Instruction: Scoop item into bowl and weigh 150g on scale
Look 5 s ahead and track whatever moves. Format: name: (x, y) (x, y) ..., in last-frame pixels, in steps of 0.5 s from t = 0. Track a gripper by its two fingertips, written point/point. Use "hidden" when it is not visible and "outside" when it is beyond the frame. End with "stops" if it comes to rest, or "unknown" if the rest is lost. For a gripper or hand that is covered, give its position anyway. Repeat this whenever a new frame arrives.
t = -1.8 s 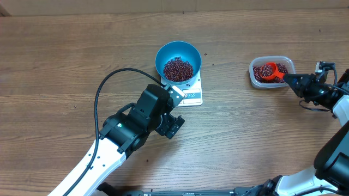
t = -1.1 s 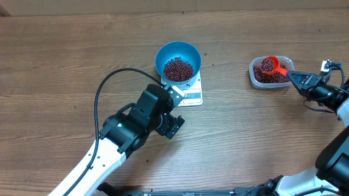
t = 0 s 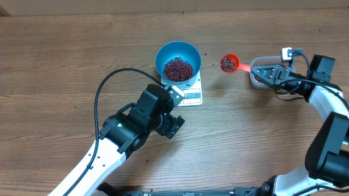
red measuring scoop: (233, 64) (213, 63) (196, 63) (188, 60) (187, 57) (187, 56) (186, 55) (186, 54) (186, 52) (184, 50) (183, 56)
robot's right gripper: (254, 69)/(254, 69) (235, 66)/(235, 66) (217, 65)/(217, 65) (205, 62)/(205, 62) (204, 61)/(204, 61) (204, 61)/(204, 61) (204, 61)/(204, 61) (204, 61)/(204, 60) (204, 58)/(204, 58) (203, 57)/(203, 57) (201, 64)/(201, 64)

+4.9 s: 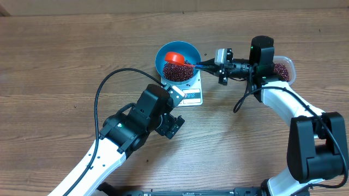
red measuring scoop: (177, 59) (207, 44) (234, 37) (255, 46) (274, 59) hidden hidden hidden hidden (268, 71) (270, 73)
robot's right gripper: (200, 65)/(200, 65) (229, 51)/(229, 51) (255, 44)/(255, 44) (272, 59)/(272, 59) (280, 67)/(280, 67) (284, 74)/(284, 74) (280, 77)/(280, 77) (283, 75)/(283, 75) (275, 75)/(275, 75) (267, 73)/(267, 73) (273, 74)/(273, 74)

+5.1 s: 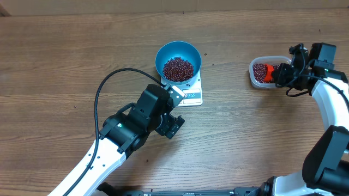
red measuring scoop: (270, 73) (272, 73) (271, 73) (269, 73) (267, 73) (270, 75) (269, 73) (272, 71) (270, 67) (266, 60) (248, 60)
robot's right gripper: (275, 74)/(275, 74) (278, 75)/(278, 75) (276, 74)/(276, 74) (272, 74)/(272, 74) (269, 76)/(270, 76) (281, 79)/(281, 79) (284, 76)/(284, 76) (289, 77)/(289, 77) (288, 73)/(288, 73) (288, 69)/(288, 69) (265, 66)/(265, 66)

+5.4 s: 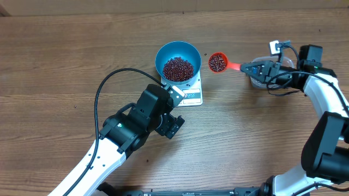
red measuring scoop: (221, 63) (207, 61) (198, 61) (192, 59) (189, 56) (190, 54) (190, 53) (190, 53) (190, 53) (190, 54) (190, 57)
robot's right gripper: (243, 67)/(243, 67) (228, 63)/(228, 63) (218, 62)/(218, 62) (205, 60)/(205, 60) (205, 59)/(205, 59) (206, 57)/(206, 57) (206, 57)/(206, 57) (206, 57)/(206, 57) (206, 57)/(206, 57) (206, 57)/(206, 57) (206, 62)/(206, 62)

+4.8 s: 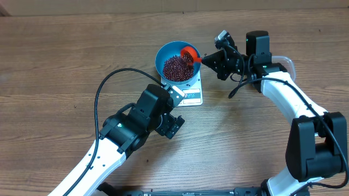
red measuring scoop: (190, 56) (190, 58) (190, 58) (189, 57) (188, 56) (187, 55) (186, 55) (190, 52) (211, 42) (256, 41) (279, 63)
robot's right gripper: (206, 60)/(206, 60) (206, 62)/(206, 62) (206, 62)/(206, 62) (205, 62)/(205, 62) (205, 60)/(205, 60) (205, 59)/(205, 59) (203, 60)/(203, 60) (206, 64)/(206, 64) (217, 50)/(217, 50) (268, 46)/(268, 46) (279, 72)/(279, 72)

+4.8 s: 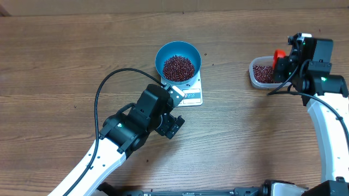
red measuring scoop: (279, 59) (276, 69) (268, 74) (265, 73) (263, 73) (261, 72) (265, 73) (271, 69) (259, 64) (230, 60) (202, 56)
robot's right gripper: (280, 65)/(280, 65) (279, 72)/(279, 72) (268, 75)/(268, 75) (269, 75)/(269, 75) (269, 73)/(269, 73) (262, 75)/(262, 75) (273, 74)/(273, 74) (285, 72)/(285, 72) (281, 68)/(281, 68) (242, 59)/(242, 59) (216, 58)/(216, 58)

